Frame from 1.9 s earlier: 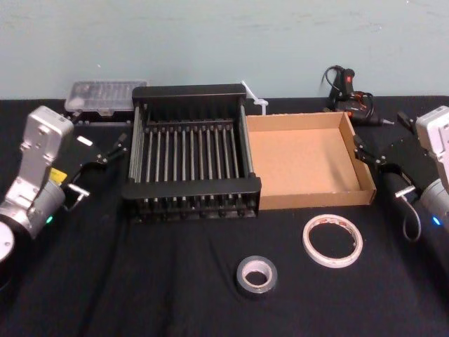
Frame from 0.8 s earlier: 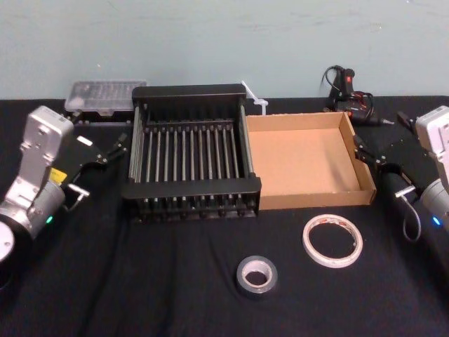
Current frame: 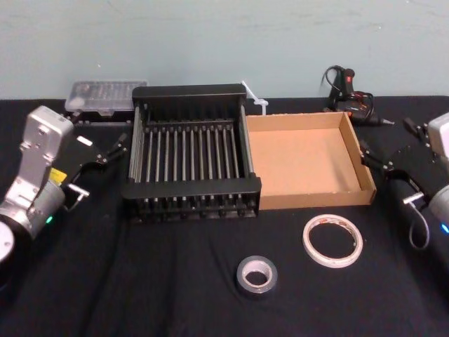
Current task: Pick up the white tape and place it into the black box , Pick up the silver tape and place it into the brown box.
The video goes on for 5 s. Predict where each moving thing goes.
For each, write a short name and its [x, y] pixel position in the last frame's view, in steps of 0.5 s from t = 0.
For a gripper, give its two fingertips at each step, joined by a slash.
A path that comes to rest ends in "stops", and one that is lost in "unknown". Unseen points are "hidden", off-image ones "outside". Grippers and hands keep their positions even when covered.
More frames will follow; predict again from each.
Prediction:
robot's right gripper: [363, 142]/[405, 123] [368, 158]/[410, 139] [370, 189]/[412, 170] [362, 212]/[401, 193] [348, 226]/[386, 207] [340, 230]/[376, 211] [338, 232]/[373, 213] [338, 232]/[373, 214] [338, 233]/[373, 214] [341, 231]/[369, 216] [350, 227]/[362, 221]

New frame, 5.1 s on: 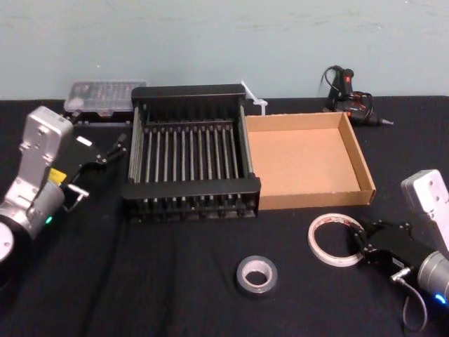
white tape roll: [337, 240] [340, 243] [336, 241] [334, 229] [335, 217] [334, 201] [321, 179] [295, 156] [270, 142] [244, 131] [224, 125]
robot's right gripper: [353, 226]/[360, 222] [355, 225]/[359, 223] [351, 223]/[355, 220] [350, 208]/[354, 205] [352, 194]/[356, 191] [355, 180]/[359, 177] [345, 157]/[350, 155] [315, 136]/[319, 134] [289, 123]/[293, 120] [263, 112]/[267, 109] [244, 104]/[248, 102]

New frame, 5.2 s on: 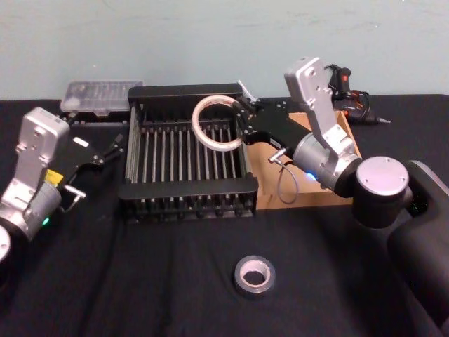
white tape roll: [218, 123] [204, 123] [202, 125] [206, 137] [212, 152] [215, 161] stops
robot's right gripper: [238, 104]/[242, 101] [223, 104]/[227, 102] [222, 105]/[225, 103] [222, 105]/[226, 102] [214, 108]/[230, 97] [207, 113]/[237, 92] [211, 115]/[244, 92] [224, 126]/[258, 105] [233, 138]/[268, 117] [243, 155]/[278, 133] [252, 176]/[287, 151]

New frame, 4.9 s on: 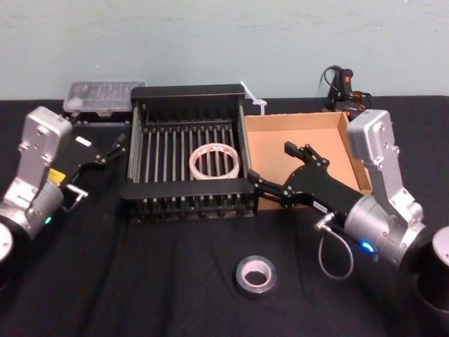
robot's right gripper: [251, 172]/[285, 148] [258, 188]/[292, 164] [257, 187]/[292, 162] [258, 197]/[292, 171] [259, 232]/[292, 200] [258, 258]/[289, 225] [253, 261]/[284, 230] [252, 269]/[282, 239] [252, 269]/[282, 239] [249, 266]/[279, 237] [249, 266]/[278, 237]

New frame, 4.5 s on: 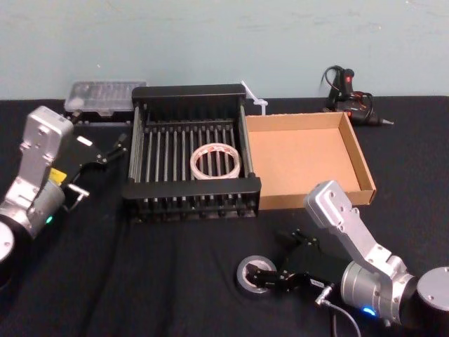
silver tape roll: [257, 277] [258, 274] [259, 272] [263, 267] [260, 267] [257, 268] [253, 265] [248, 246] [256, 224] [275, 194] [294, 165]
robot's right gripper: [249, 266]/[279, 237] [249, 266]/[278, 237] [252, 262]/[275, 239] [259, 255]/[269, 246] [262, 254]/[267, 248] [261, 254]/[266, 248] [258, 250]/[263, 244] [254, 233]/[260, 227] [263, 211]/[269, 206] [283, 180]/[289, 177] [307, 153]/[314, 151]

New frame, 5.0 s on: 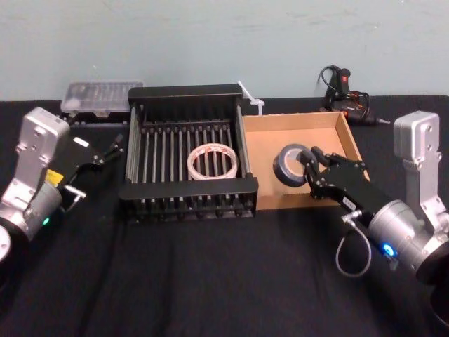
silver tape roll: [294, 165] [293, 154] [291, 143] [294, 144] [297, 146] [298, 151] [297, 159] stops
robot's right gripper: [307, 153]/[314, 151] [311, 140]/[318, 138] [303, 133]/[310, 132] [304, 137]/[310, 135] [306, 139]/[313, 137] [306, 138]/[313, 137] [297, 139]/[320, 134] [291, 141]/[326, 133] [292, 144]/[330, 135] [303, 153]/[344, 143] [317, 167]/[359, 159]

